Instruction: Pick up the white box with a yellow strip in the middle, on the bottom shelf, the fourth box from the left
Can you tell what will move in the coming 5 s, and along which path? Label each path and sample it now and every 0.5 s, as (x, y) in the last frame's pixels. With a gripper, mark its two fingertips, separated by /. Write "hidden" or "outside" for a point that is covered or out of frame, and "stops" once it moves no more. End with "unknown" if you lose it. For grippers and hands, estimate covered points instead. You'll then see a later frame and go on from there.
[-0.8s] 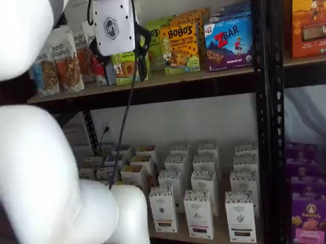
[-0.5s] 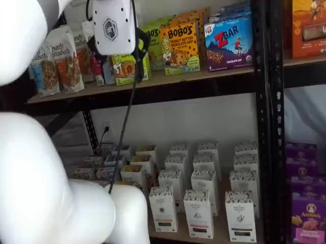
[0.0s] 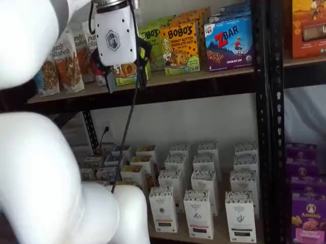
gripper: (113, 86)/(142, 84) (120, 104)/(147, 100) (125, 116)/(150, 112) (124, 128)/(148, 127) (124, 140)/(147, 138) (122, 151)/(144, 149) (127, 155)/(147, 153) (131, 159)/(150, 158) (135, 167)/(153, 166) (134, 172)/(153, 172) (135, 176)/(153, 176)

